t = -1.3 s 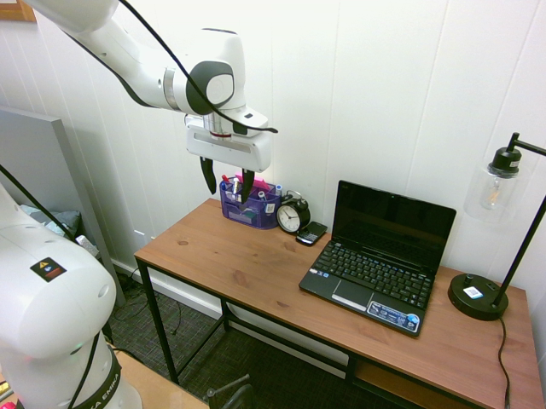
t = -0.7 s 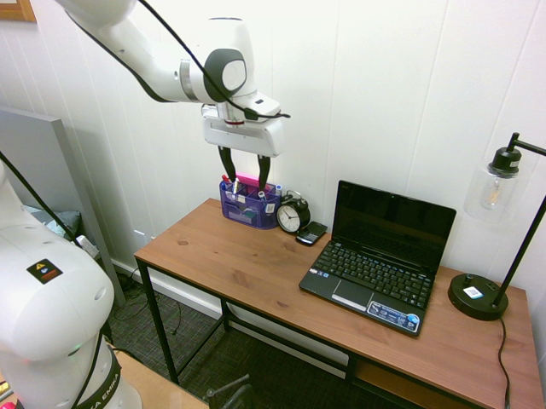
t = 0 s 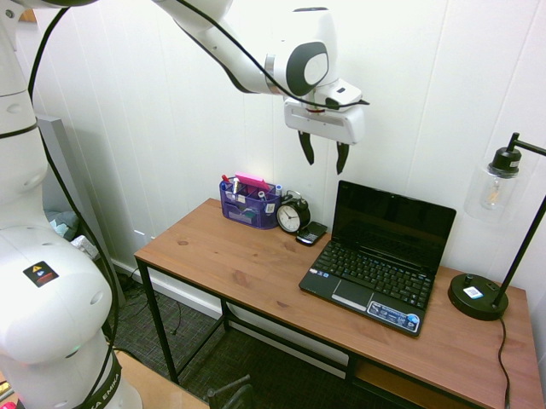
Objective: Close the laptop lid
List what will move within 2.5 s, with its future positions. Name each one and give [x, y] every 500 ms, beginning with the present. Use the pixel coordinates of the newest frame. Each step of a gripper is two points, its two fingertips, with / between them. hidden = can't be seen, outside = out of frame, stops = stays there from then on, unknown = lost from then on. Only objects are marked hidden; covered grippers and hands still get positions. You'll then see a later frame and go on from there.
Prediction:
black laptop lid: [391, 226] [391, 226] [391, 226] [391, 226] [388, 231] [379, 249]
robot gripper: [311, 164]/[339, 174] [341, 168]/[365, 179] [366, 174]/[383, 183] [381, 184]/[387, 188] [381, 203]/[384, 204] [372, 237]/[374, 238]

